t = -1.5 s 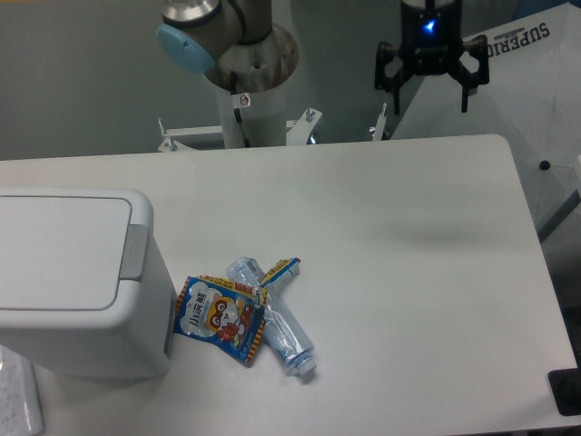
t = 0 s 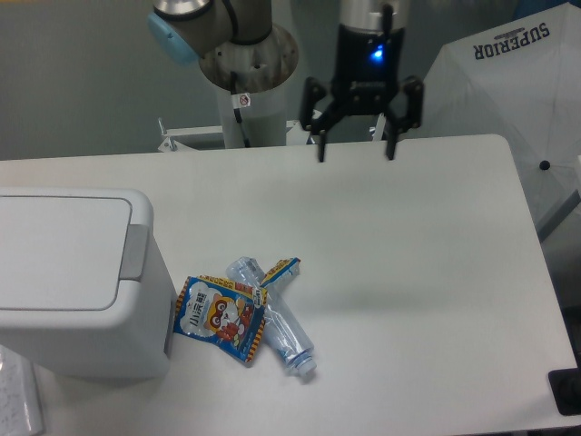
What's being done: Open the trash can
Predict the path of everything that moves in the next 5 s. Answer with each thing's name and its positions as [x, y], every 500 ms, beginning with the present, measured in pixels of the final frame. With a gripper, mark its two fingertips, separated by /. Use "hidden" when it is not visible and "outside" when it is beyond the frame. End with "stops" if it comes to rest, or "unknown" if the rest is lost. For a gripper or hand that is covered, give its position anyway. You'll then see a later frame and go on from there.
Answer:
gripper: [384, 157]/[320, 160] [294, 217]/[227, 212] [256, 267]/[186, 266] [225, 274]/[153, 274] [219, 272]/[148, 273] [212, 272]/[141, 271] [213, 271]/[143, 271] [213, 271]/[144, 271] [213, 269]/[143, 269] [213, 268]/[140, 266] [343, 250]/[272, 261]

